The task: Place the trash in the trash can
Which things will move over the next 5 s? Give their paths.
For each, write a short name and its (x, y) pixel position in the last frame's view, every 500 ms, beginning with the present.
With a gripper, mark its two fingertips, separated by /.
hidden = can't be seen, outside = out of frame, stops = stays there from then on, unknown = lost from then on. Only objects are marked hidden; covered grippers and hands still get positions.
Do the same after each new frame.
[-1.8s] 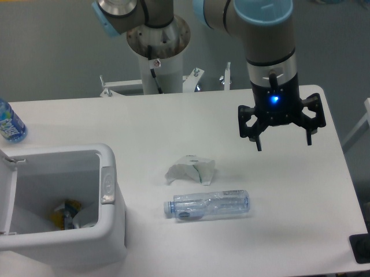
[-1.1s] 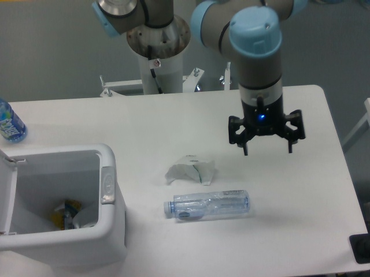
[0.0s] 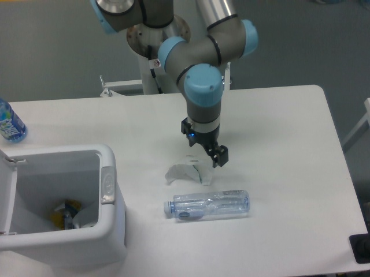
crumpled white wrapper: (191, 170) (196, 165) (202, 160) (207, 155) (203, 153) (162, 155) (98, 175) (79, 201) (79, 210) stops
gripper: (217, 163)/(195, 144) (198, 173)/(179, 153) (189, 163)/(189, 162) (191, 153)/(190, 153) (195, 151)/(192, 150) (165, 144)/(162, 143) (72, 158)/(68, 157) (86, 177)/(43, 158) (164, 176)/(117, 165) (233, 175)/(191, 167) (231, 187)/(202, 171)

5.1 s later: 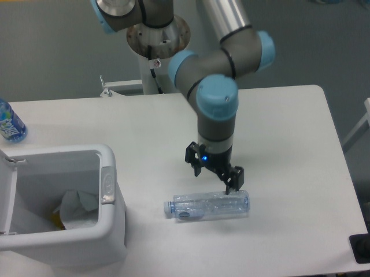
clear plastic bottle: (208, 205) (208, 205) (208, 205) (208, 203) (206, 197) (205, 194) (208, 191) (215, 192) (201, 186) (127, 168) (50, 179)
gripper: (228, 190)/(200, 174) (210, 203)/(187, 185) (202, 214)/(180, 194) (199, 217)/(178, 197) (198, 215)/(178, 197) (197, 213)/(181, 199) (207, 216)/(190, 203) (214, 212)/(195, 202) (228, 205)/(196, 201) (141, 181)/(100, 176) (45, 190)/outside

